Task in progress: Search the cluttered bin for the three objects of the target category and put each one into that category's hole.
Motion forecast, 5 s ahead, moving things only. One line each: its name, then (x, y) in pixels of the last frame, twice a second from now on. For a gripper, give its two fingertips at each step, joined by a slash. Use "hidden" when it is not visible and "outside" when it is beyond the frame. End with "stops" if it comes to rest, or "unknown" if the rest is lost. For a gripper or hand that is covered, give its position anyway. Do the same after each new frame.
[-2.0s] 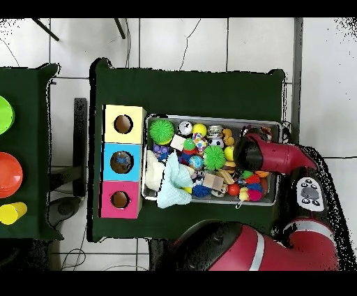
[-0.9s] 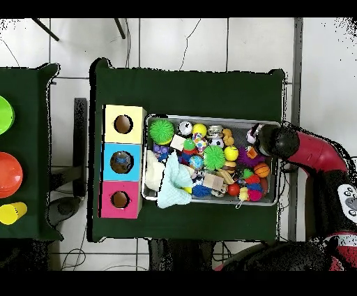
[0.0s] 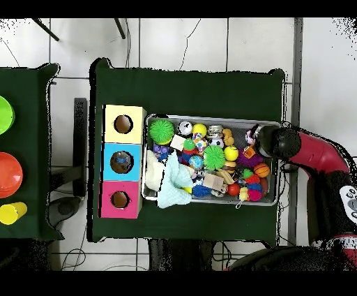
orange toy building block: (254, 145) (253, 145) (255, 146) (252, 142) (238, 142) (229, 143) (227, 145) (227, 147) (228, 152) (229, 152) (230, 153)
gripper: (257, 131)/(266, 136) (255, 131)/(264, 135) (261, 130)/(261, 130) (257, 127)/(257, 127) (243, 126)/(243, 126) (225, 126)/(229, 127) (222, 126)/(232, 128) (222, 126)/(232, 129) (222, 129)/(231, 131) (224, 130)/(234, 133) (227, 133)/(237, 136)

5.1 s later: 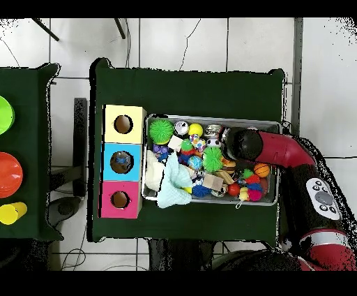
orange toy building block: (230, 153) (229, 155) (229, 159) (233, 164) (229, 164) (221, 162) (209, 152) (194, 138) (191, 132) (191, 130) (193, 127)
gripper: (227, 134)/(237, 137) (227, 135)/(237, 138) (230, 142)/(241, 145) (233, 146)/(245, 150) (229, 147)/(240, 150) (219, 146)/(230, 149) (203, 136)/(214, 139) (190, 123)/(202, 125) (195, 116)/(199, 117) (196, 114)/(196, 114) (196, 111)/(198, 112)

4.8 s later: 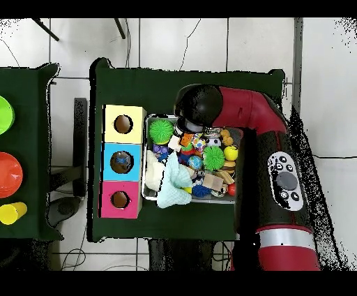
orange toy building block: (191, 128) (195, 126) (196, 126) (197, 125) (201, 118) (208, 84) (205, 77) stops
gripper: (196, 113)/(196, 113) (192, 109)/(203, 111) (193, 107)/(206, 110) (204, 107)/(204, 107) (205, 108)/(209, 109) (201, 109)/(213, 112) (201, 108)/(213, 112) (205, 103)/(217, 107) (214, 106)/(226, 110) (216, 101)/(227, 104) (208, 88)/(218, 91)

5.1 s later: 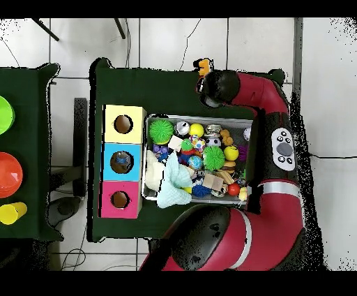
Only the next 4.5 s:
gripper: (206, 87)/(216, 91) (209, 83)/(219, 87) (216, 78)/(228, 82) (229, 85)/(241, 89) (236, 101)/(248, 105) (237, 114)/(249, 118) (243, 124)/(254, 128) (255, 139)/(265, 143) (253, 156)/(264, 159) (254, 178)/(264, 181)

